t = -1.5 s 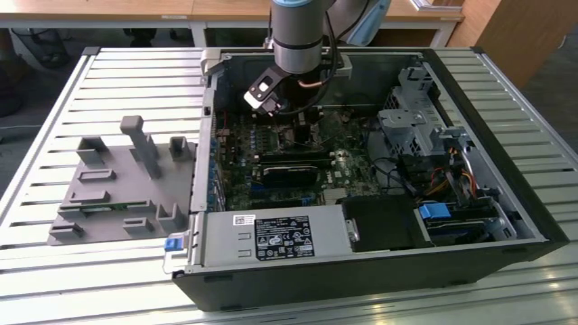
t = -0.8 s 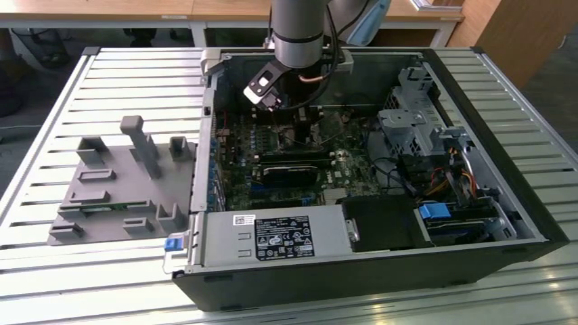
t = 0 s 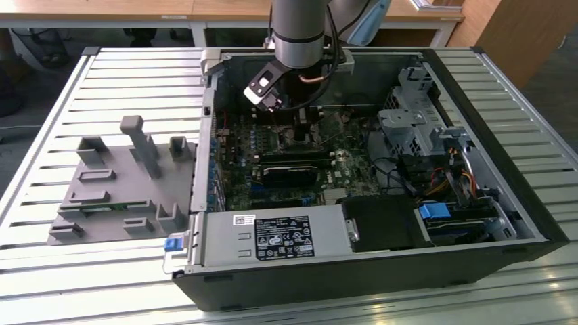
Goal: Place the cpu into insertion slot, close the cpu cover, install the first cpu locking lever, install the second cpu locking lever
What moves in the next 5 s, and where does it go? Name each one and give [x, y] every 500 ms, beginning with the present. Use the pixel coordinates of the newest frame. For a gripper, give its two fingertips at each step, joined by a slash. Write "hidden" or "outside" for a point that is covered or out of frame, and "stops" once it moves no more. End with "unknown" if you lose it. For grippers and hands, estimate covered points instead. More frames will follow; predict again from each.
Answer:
gripper: [299, 146]/[297, 135] [299, 143]/[299, 138] [299, 140]/[299, 140] [300, 139]/[300, 139] [300, 138]/[300, 138] [300, 137]/[300, 137] [300, 135]/[300, 134] [300, 131]/[300, 131] stops

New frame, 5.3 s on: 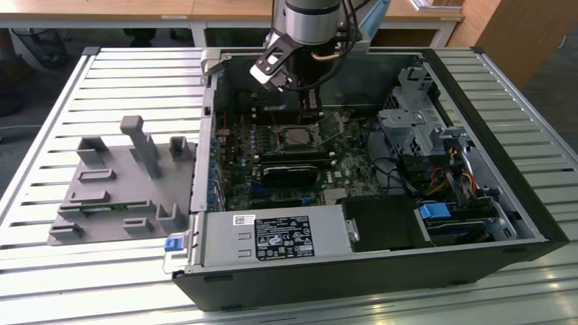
gripper: [304, 129]/[304, 129] [309, 127]/[309, 127] [310, 124]/[310, 124] [316, 124]/[316, 124] [323, 124]/[322, 124] [323, 124]/[323, 124] [325, 124]/[325, 124] [329, 125]/[329, 125] [332, 125]/[332, 125] stops

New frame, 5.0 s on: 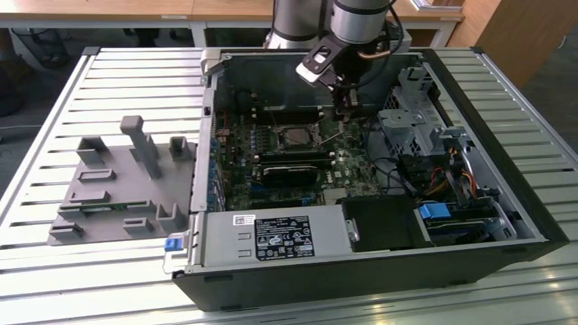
gripper: [336, 125]/[336, 125] [338, 125]/[338, 125] [341, 124]/[340, 123] [343, 123]/[343, 123] [344, 122]/[344, 121] [346, 122]/[346, 121] [349, 122]/[349, 121] [350, 122]/[350, 122] [350, 124]/[350, 124] [348, 126]/[348, 126] [340, 127]/[340, 127]

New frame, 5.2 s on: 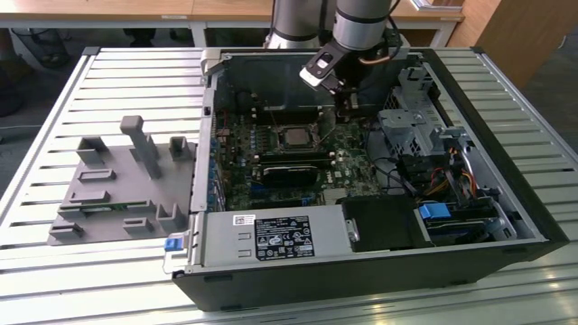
metal cpu locking lever: [328, 133] [324, 131] [321, 130] [319, 129] [317, 129] [316, 129] [314, 129] [312, 129] stops
gripper: [338, 127]/[338, 127] [331, 127]/[331, 127] [326, 127]/[326, 127] [323, 127]/[323, 127] [321, 127]/[321, 127] [320, 128]/[320, 127] [318, 128]/[318, 128] [313, 129]/[313, 128] stops

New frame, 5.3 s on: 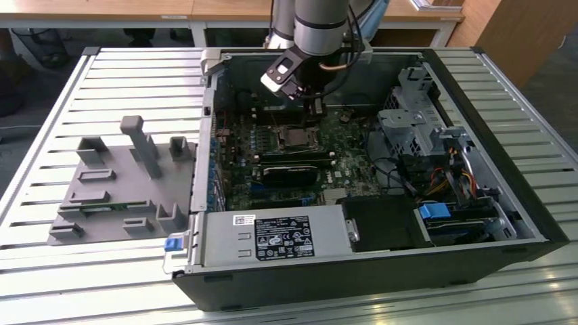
metal cpu locking lever: [309, 130] [306, 131] [303, 133] [300, 136] [299, 138] [298, 140] stops
gripper: [308, 131]/[308, 131] [300, 132]/[300, 132] [298, 134]/[297, 134] [292, 135]/[292, 135] [289, 137]/[289, 137] [288, 140]/[288, 139] [288, 141]/[288, 141] [288, 142]/[288, 142] [290, 142]/[290, 142] [296, 141]/[296, 141] [297, 139]/[297, 139]

